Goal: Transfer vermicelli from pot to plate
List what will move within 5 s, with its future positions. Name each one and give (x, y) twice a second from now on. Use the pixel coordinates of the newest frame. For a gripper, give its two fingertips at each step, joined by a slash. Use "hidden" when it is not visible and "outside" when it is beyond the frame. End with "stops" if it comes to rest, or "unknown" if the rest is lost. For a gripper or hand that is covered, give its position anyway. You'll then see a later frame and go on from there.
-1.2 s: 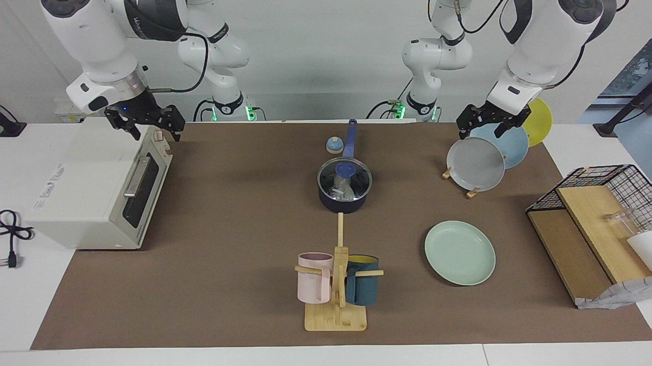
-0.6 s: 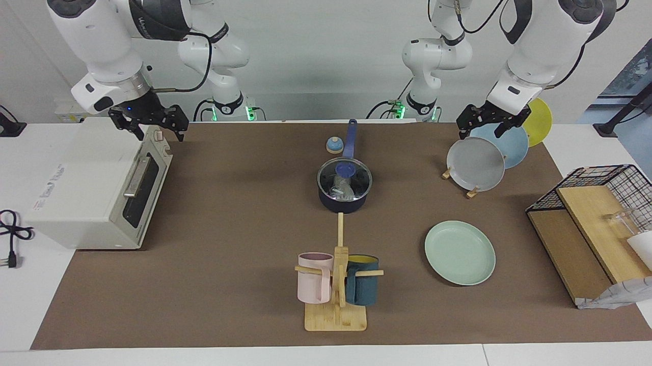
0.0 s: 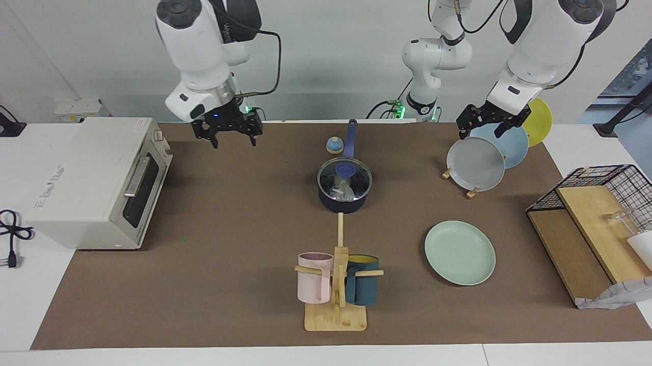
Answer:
glass lid with blue knob: (344, 179) (344, 179) (344, 179) (344, 179) (344, 179) (344, 179) (342, 180) (300, 194) (251, 208) (227, 213) (225, 213)
robot's left gripper: (464, 137)/(497, 135) (464, 137)/(497, 135) (464, 137)/(497, 135) (464, 137)/(497, 135) (464, 137)/(497, 135) (464, 137)/(497, 135) (465, 137)/(497, 135) (466, 140)/(498, 138) (405, 152)/(437, 150) (340, 184)/(368, 182) (330, 187)/(356, 185)
robot's right gripper: (218, 146)/(253, 144) (307, 160)/(339, 159) (328, 162)/(358, 162) (330, 170)/(359, 170) (333, 171)/(360, 170) (336, 172)/(355, 171) (335, 172)/(354, 171) (299, 183)/(321, 181) (234, 202)/(257, 198) (209, 209)/(230, 204) (214, 208)/(234, 204)

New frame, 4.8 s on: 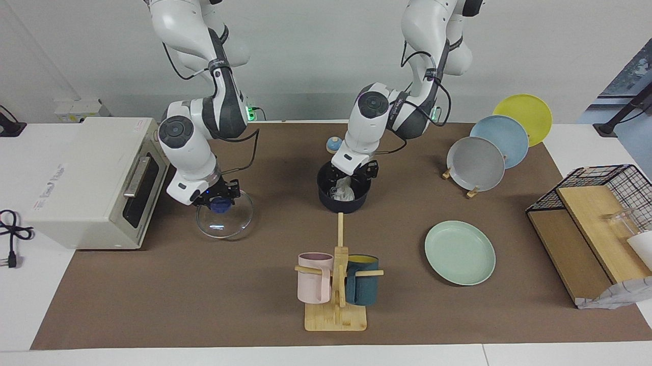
white vermicelli bundle: (343, 187) (343, 187) (342, 189) (350, 186) (408, 186) (460, 220) (472, 249) (467, 259) stops
robot's left gripper: (334, 186)/(361, 185) (327, 188)/(353, 186) (331, 190)/(345, 188) (345, 182)/(350, 182) (397, 164)/(403, 163) (472, 212)/(478, 211) (470, 239)/(475, 238) (464, 251)/(470, 250) (466, 228)/(494, 228) (480, 164)/(513, 162) (470, 144)/(502, 141)
robot's right gripper: (212, 207)/(233, 203) (216, 207)/(235, 203) (210, 205)/(237, 199) (174, 179)/(207, 174) (141, 146)/(179, 144) (139, 147)/(176, 144) (135, 139)/(173, 137) (140, 140)/(178, 137) stops

